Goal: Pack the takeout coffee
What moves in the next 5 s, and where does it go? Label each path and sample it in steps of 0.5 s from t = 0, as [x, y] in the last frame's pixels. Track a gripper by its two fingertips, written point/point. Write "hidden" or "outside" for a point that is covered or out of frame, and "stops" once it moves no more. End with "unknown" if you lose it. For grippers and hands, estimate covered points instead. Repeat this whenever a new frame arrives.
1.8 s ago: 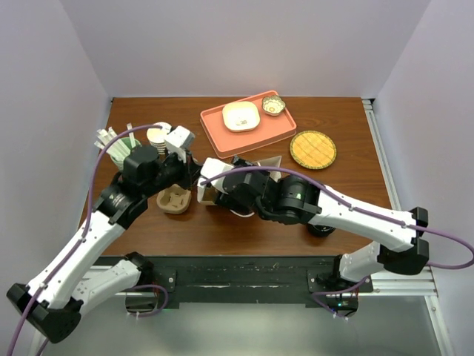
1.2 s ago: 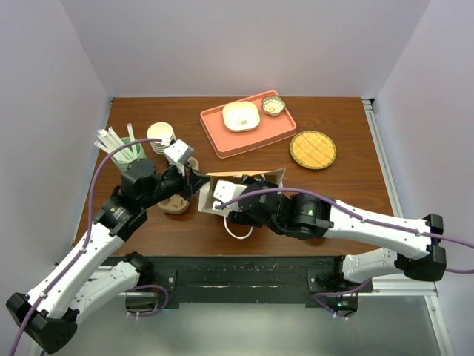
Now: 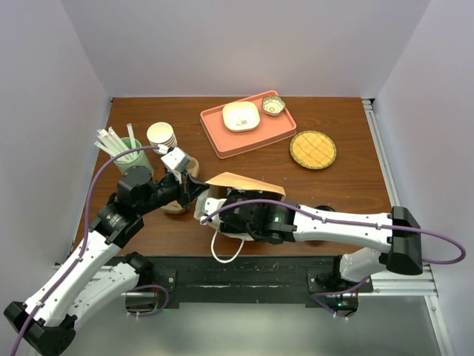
brown paper bag: [239, 205] [239, 203] [239, 203] [237, 203] [237, 201] [239, 202] [240, 204] [237, 199] [234, 195] stops
robot's left gripper: [209, 185]/[209, 185] [209, 184]/[209, 184] [209, 183]/[209, 183] [205, 183]/[205, 183] [204, 178]/[204, 178] [199, 174]/[211, 183] [211, 186]/[211, 186] [204, 181]/[204, 181] [202, 181]/[202, 181] stops
robot's right gripper: [243, 214]/[247, 193] [241, 209]/[245, 189] [246, 211]/[250, 190] [239, 208]/[244, 188] [240, 206]/[244, 186] [243, 211]/[245, 190] [249, 213]/[251, 192] [248, 210]/[247, 188] [242, 205]/[241, 184] stops

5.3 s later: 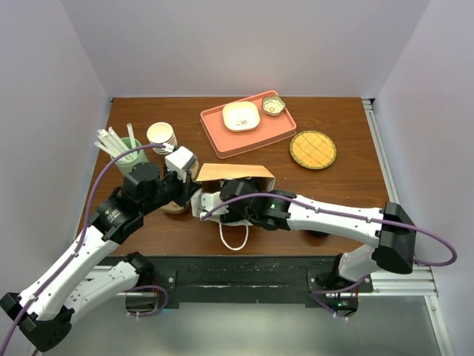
robot's right gripper: [241, 201]/[240, 181] [241, 199]/[241, 180] [244, 199]/[245, 179] [244, 196]/[245, 176] [245, 195]/[246, 176] [244, 194]/[246, 174] [248, 196]/[249, 176] [250, 199]/[251, 179] [250, 196]/[253, 177] stops

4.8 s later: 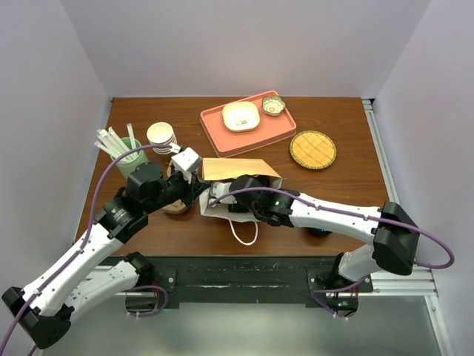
robot's right gripper: [251, 193]/[253, 175] [252, 192]/[255, 174] [257, 194]/[260, 175] [257, 194]/[260, 176] [257, 193]/[260, 175] [254, 192]/[258, 174] [255, 191]/[259, 173] [258, 190]/[263, 172] [259, 189]/[264, 171] [254, 190]/[260, 172] [251, 191]/[256, 173]

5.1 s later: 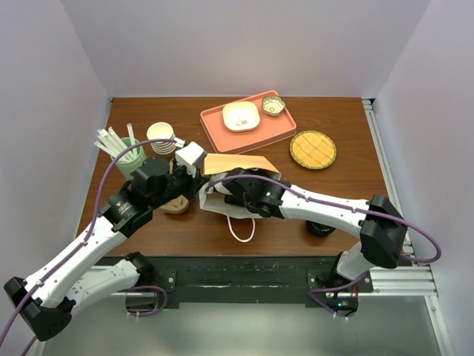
brown paper bag: [239, 186] [239, 183] [240, 182] [239, 180] [238, 178] [239, 179] [242, 181] [249, 181] [247, 178] [249, 184] [241, 205]
brown coffee cup with black lid: hidden hidden hidden hidden hidden hidden hidden hidden hidden [249, 174] [255, 206]
brown pulp cup carrier: hidden hidden hidden hidden hidden hidden hidden [247, 178] [250, 182] [257, 187] [243, 198]
robot's left gripper: [210, 178]/[210, 178] [211, 177]/[211, 177] [213, 176]/[213, 176] [213, 175]/[213, 175] [214, 173]/[214, 173] [216, 174]/[216, 174] [216, 173]/[216, 173] [221, 176]/[221, 176] [220, 172]/[220, 172] [216, 172]/[216, 172] [211, 170]/[211, 170]
robot's right gripper: [250, 191]/[255, 173] [249, 189]/[255, 171] [250, 188]/[257, 171] [249, 187]/[256, 170] [247, 185]/[255, 169] [248, 184]/[255, 168] [252, 185]/[260, 168] [262, 186]/[270, 168] [253, 175]/[263, 155] [243, 165]/[256, 145] [256, 138]/[260, 133]

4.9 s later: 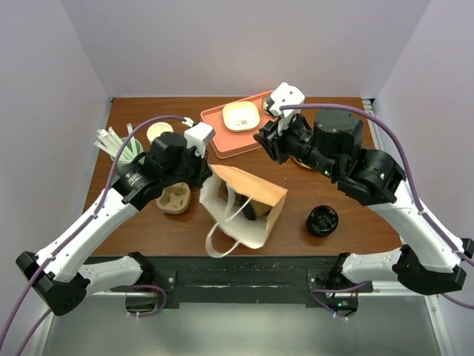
brown paper bag: [242, 205] [234, 205] [241, 196] [241, 196] [241, 196] [241, 196] [244, 196] [246, 192] [247, 184] [242, 186] [242, 179]
brown coffee cup with black lid: [257, 205] [247, 207] [250, 205] [250, 205] hidden hidden hidden hidden hidden [256, 194] [258, 191]
brown pulp cup carrier: [244, 197] [239, 200] [241, 202] hidden hidden hidden hidden hidden hidden [241, 187] [242, 184]
robot's left gripper: [211, 172]/[211, 172] [208, 172]/[208, 172] [213, 172]/[213, 172] [204, 168]/[216, 170] [200, 181]/[211, 183] [207, 172]/[216, 175] [215, 174]/[217, 174] [216, 172]/[216, 172] [213, 165]/[213, 165] [210, 169]/[210, 169] [211, 172]/[211, 172]
robot's right gripper: [255, 134]/[259, 129] [249, 148]/[258, 141] [235, 140]/[248, 136] [255, 175]/[264, 172] [252, 190]/[261, 188] [233, 197]/[247, 190] [235, 202]/[249, 190] [242, 198]/[244, 197] [237, 176]/[237, 175] [243, 186]/[247, 182] [246, 189]/[254, 178]

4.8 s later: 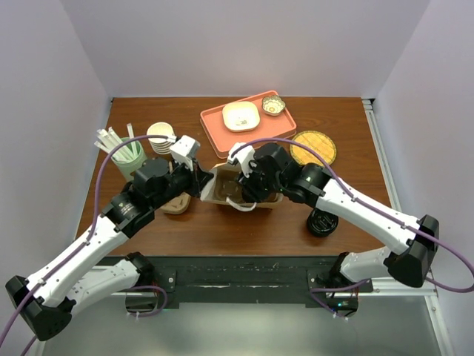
brown paper bag: [242, 184] [240, 168] [237, 162] [234, 160] [238, 161] [246, 164] [254, 167] [258, 165] [261, 163] [263, 163] [266, 164]
brown pulp cup carrier: [244, 188] [238, 175] hidden hidden hidden hidden hidden hidden hidden hidden hidden
robot's left gripper: [212, 173]/[212, 173] [206, 161]/[206, 161] [207, 163]/[207, 163] [208, 167]/[208, 167] [195, 169]/[210, 172] [201, 160]/[218, 167] [228, 167]/[231, 169] [227, 159]/[234, 164] [227, 163]/[236, 167] [233, 167]/[235, 168] [236, 167]/[236, 167]
robot's right gripper: [246, 191]/[252, 182] [235, 170]/[244, 160] [235, 171]/[250, 161] [229, 169]/[249, 159] [237, 173]/[253, 164] [241, 179]/[258, 168] [248, 179]/[264, 168] [251, 177]/[268, 167] [250, 177]/[267, 168] [249, 177]/[267, 168] [257, 175]/[273, 166]

